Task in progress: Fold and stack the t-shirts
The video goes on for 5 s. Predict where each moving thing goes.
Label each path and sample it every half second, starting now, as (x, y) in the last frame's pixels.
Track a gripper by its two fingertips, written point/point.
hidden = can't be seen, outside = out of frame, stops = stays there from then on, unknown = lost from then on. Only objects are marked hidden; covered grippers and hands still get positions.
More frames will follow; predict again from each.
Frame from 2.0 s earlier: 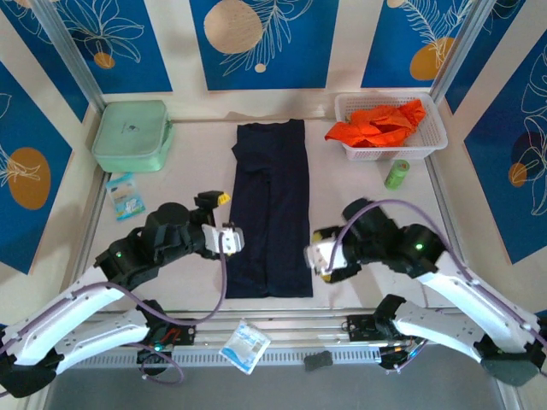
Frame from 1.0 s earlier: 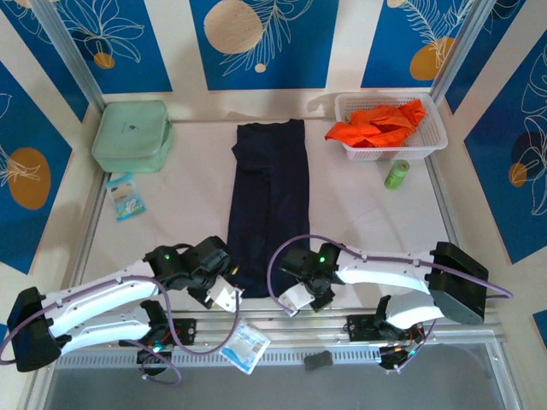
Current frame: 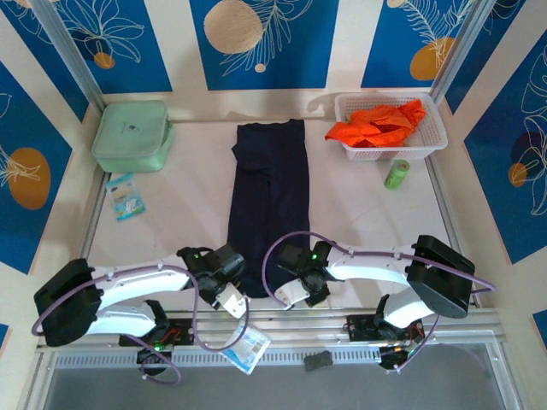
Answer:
navy blue t-shirt: (270, 212) (269, 213) (268, 214) (269, 215) (273, 216) (273, 202) (273, 195) stops
robot's left gripper: (234, 286)/(222, 300) (232, 289)/(224, 298) (229, 293)/(228, 294) (231, 283)/(231, 284) (231, 279)/(230, 280) (232, 236)/(232, 236) (241, 197)/(241, 198) (242, 194)/(242, 194) (238, 171)/(239, 190) (229, 157)/(233, 181) (234, 217)/(223, 240)
robot's right gripper: (312, 297)/(307, 288) (311, 297)/(306, 288) (305, 287)/(305, 287) (308, 291)/(308, 291) (316, 299)/(316, 299) (315, 237)/(315, 237) (313, 197)/(313, 197) (311, 192)/(311, 192) (312, 183)/(317, 172) (316, 210)/(315, 195) (321, 256)/(314, 243)

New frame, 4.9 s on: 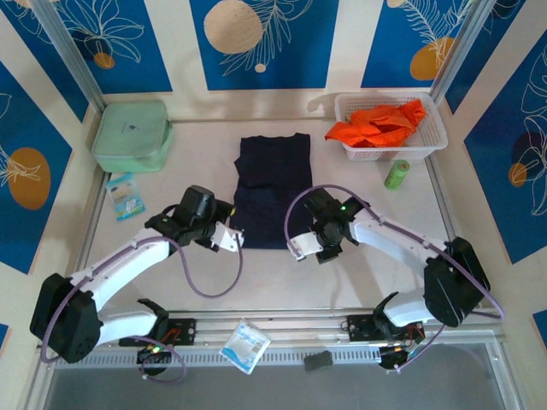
navy blue t-shirt: (273, 193) (273, 193) (273, 193) (273, 193) (272, 193) (273, 193) (277, 193) (276, 199) (276, 204) stops
robot's left gripper: (232, 212)/(223, 236) (234, 227)/(221, 249) (233, 235)/(222, 249) (233, 238)/(223, 249) (234, 241)/(226, 249) (232, 243)/(231, 243) (234, 237)/(234, 237) (236, 259)/(236, 260) (223, 259)/(222, 260) (226, 206)/(226, 207) (238, 176)/(238, 177)
robot's right gripper: (321, 256)/(315, 243) (319, 254)/(313, 242) (316, 253)/(311, 243) (316, 253)/(311, 243) (315, 253)/(311, 243) (311, 244)/(311, 244) (313, 245)/(313, 245) (315, 267)/(315, 267) (323, 264)/(323, 264) (320, 204)/(320, 204) (320, 179)/(320, 179)

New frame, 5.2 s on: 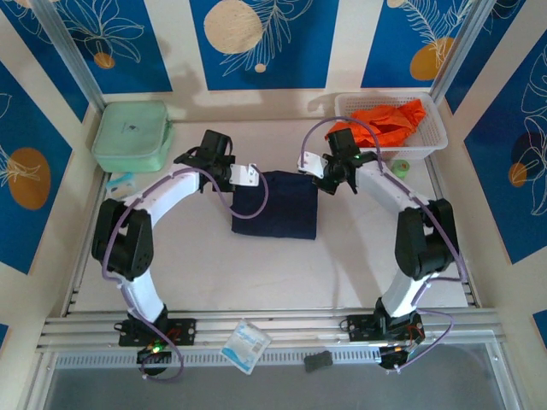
navy blue t-shirt: (275, 205) (274, 206) (274, 206) (274, 206) (274, 206) (275, 204) (275, 193) (273, 165) (270, 151) (268, 143) (268, 143)
robot's left gripper: (238, 176)/(238, 177) (237, 154)/(239, 171) (196, 108)/(217, 126) (191, 170)/(214, 175) (216, 202)/(234, 205) (234, 217)/(247, 219) (243, 208)/(246, 209) (241, 174)/(244, 174) (236, 158)/(241, 158) (222, 156)/(242, 157) (207, 144)/(234, 147)
robot's right gripper: (318, 178)/(318, 178) (314, 176)/(320, 167) (329, 142)/(342, 135) (312, 202)/(328, 201) (306, 217)/(322, 218) (304, 222)/(317, 223) (307, 212)/(307, 212) (303, 177)/(303, 177) (298, 158)/(298, 158) (296, 154)/(309, 158) (299, 146)/(323, 150)

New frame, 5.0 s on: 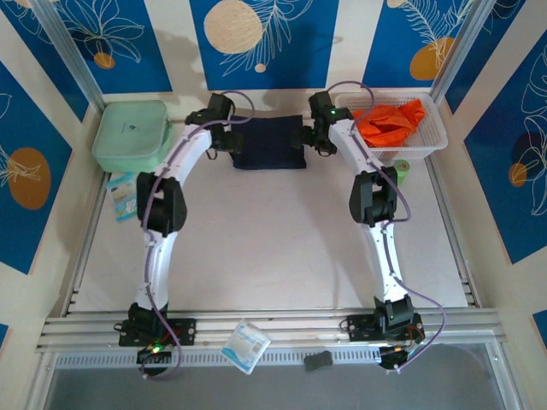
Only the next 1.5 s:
robot's left gripper: (206, 143)/(234, 146) (159, 167)/(193, 168) (157, 203)/(187, 203) (160, 193)/(190, 194)
robot's right gripper: (299, 146)/(323, 149) (321, 163)/(351, 163) (341, 206)/(368, 201) (348, 186)/(376, 185)

